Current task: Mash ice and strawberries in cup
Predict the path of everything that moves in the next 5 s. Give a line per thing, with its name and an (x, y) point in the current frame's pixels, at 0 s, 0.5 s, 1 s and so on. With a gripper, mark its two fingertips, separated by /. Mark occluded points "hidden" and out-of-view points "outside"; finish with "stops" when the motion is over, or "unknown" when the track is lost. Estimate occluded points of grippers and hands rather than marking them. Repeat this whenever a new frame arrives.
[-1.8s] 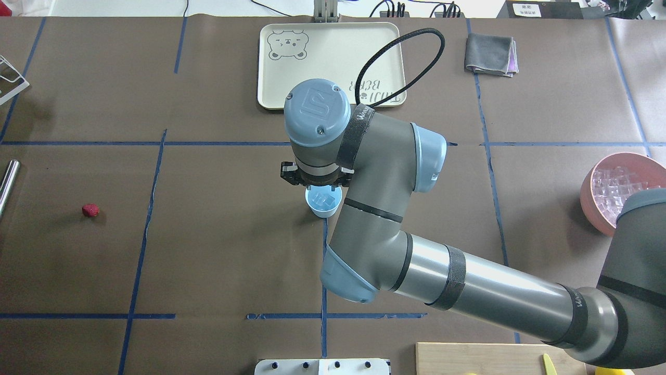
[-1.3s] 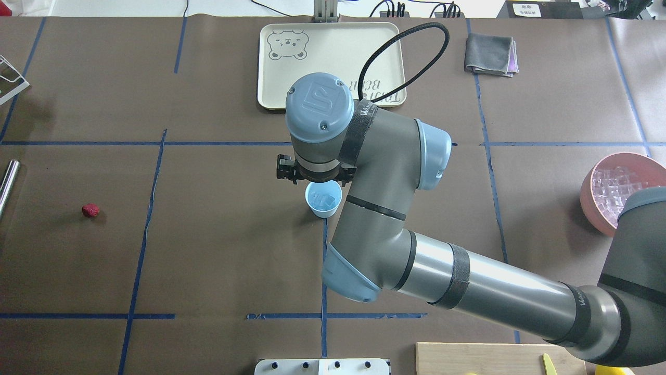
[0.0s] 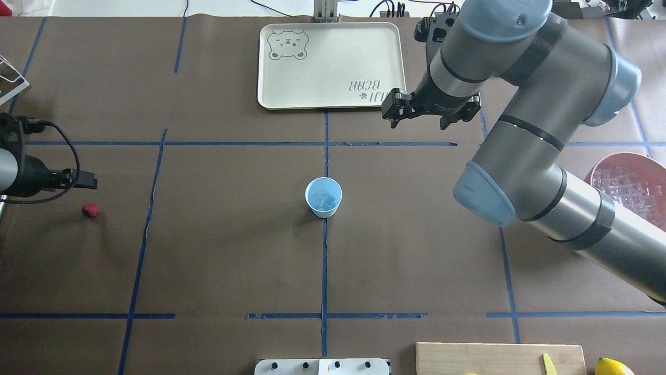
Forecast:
red strawberry: (91, 210) (91, 210) (91, 210) (91, 210) (93, 212) (108, 202) (158, 176) (233, 154) (284, 160) (302, 176) (314, 187)
robot's left gripper: (54, 186)/(93, 184) (69, 204)/(107, 203) (69, 207)/(107, 205) (71, 208)/(107, 206) (84, 208)/(100, 207) (92, 206)/(105, 205) (146, 169)/(162, 167) (232, 151)/(248, 146) (277, 161)/(292, 156) (293, 176)/(308, 171) (305, 187)/(319, 182)
robot's right gripper: (392, 125)/(437, 126) (414, 116)/(459, 117) (418, 114)/(463, 116) (418, 114)/(463, 115) (420, 113)/(465, 114) (472, 107)/(517, 107) (598, 115)/(642, 108) outside outside outside outside

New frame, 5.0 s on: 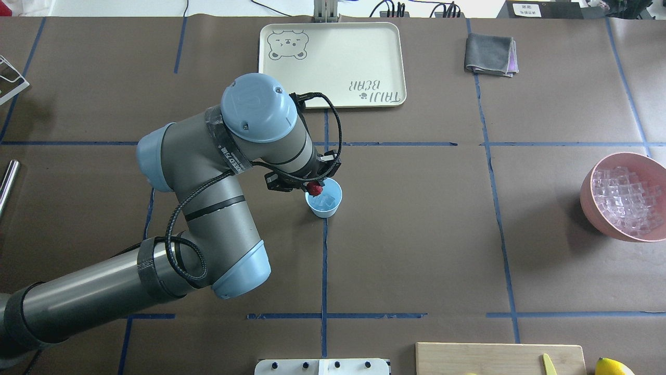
red strawberry: (314, 187) (319, 187) (325, 193) (328, 203) stops
robot's left gripper: (306, 187)/(320, 183) (315, 187)/(329, 183) (309, 189)/(333, 181) (301, 186)/(342, 174) (242, 171)/(288, 165) (131, 151)/(180, 155) (11, 155)/(61, 163) outside/(16, 177) outside/(11, 182) outside/(15, 182) outside/(20, 180)

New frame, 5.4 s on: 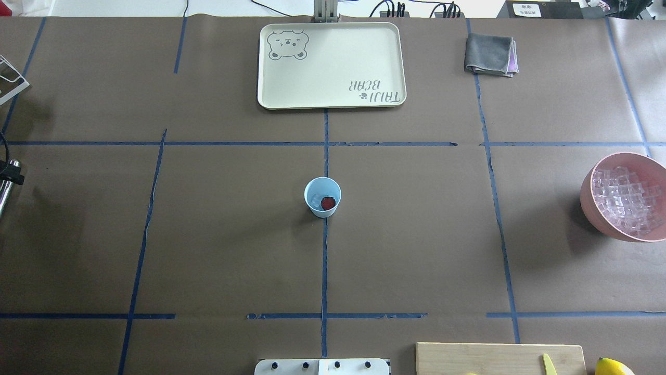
steel muddler with black tip: (4, 193) (4, 193) (4, 193) (4, 193) (4, 194) (5, 199) (12, 189) (12, 140) (22, 72) (95, 57) (172, 67)
robot's left gripper: outside/(21, 182) outside/(22, 181) outside/(23, 182) outside/(23, 183) outside/(23, 183) (7, 182)/(19, 182) (18, 170)/(28, 170) (17, 113)/(28, 114) (17, 27)/(30, 31) (88, 10)/(102, 15) (164, 23)/(177, 28)

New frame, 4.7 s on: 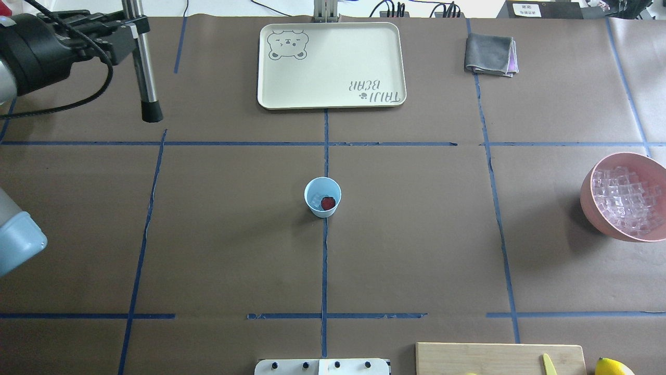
steel muddler with black tip: (143, 57) (199, 75) (247, 88) (284, 104) (306, 139) (311, 156) (315, 160) (316, 165) (317, 172) (318, 176) (321, 169)
robot's left gripper: (133, 16)/(146, 22) (187, 36)/(199, 42) (239, 62)/(252, 69) (279, 76)/(293, 83) (300, 119)/(313, 126) (304, 135)/(317, 142) (309, 138)/(322, 144) (309, 141)/(321, 147) (312, 149)/(324, 155) (313, 154)/(325, 160) (316, 148)/(328, 154)

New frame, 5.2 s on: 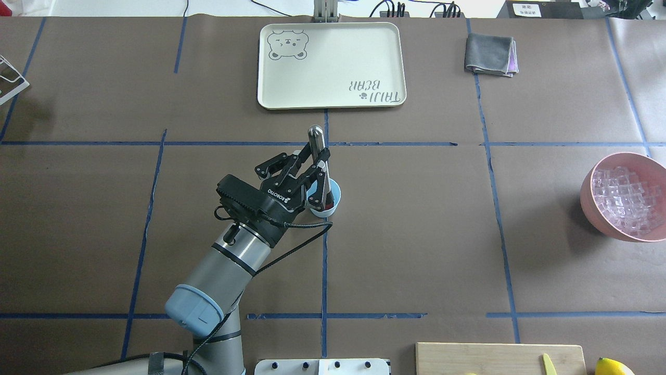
steel muddler with black tip: (323, 167) (302, 126) (269, 90) (201, 85) (128, 107) (71, 151) (41, 173) (22, 184) (4, 196) stops
robot's left gripper: (315, 143)/(327, 149) (303, 112)/(317, 118) (261, 61)/(274, 66) (192, 51)/(202, 52) (124, 88)/(133, 86) (72, 134)/(82, 131) (26, 161)/(37, 160) (6, 184)/(18, 185) (5, 180)/(17, 181) (1, 182)/(13, 183) outside/(11, 182)

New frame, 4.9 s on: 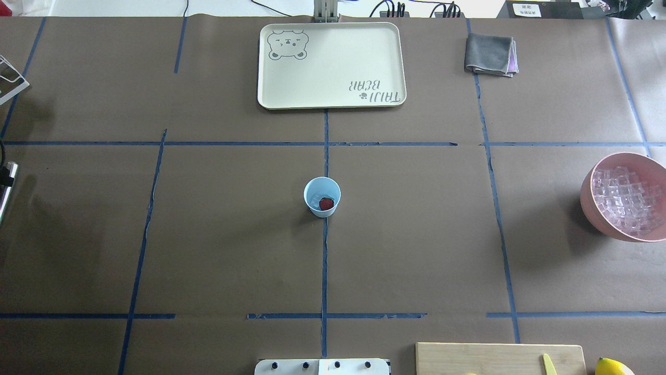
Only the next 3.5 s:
robot's left gripper: outside/(10, 183) outside/(16, 180) outside outside outside outside stops

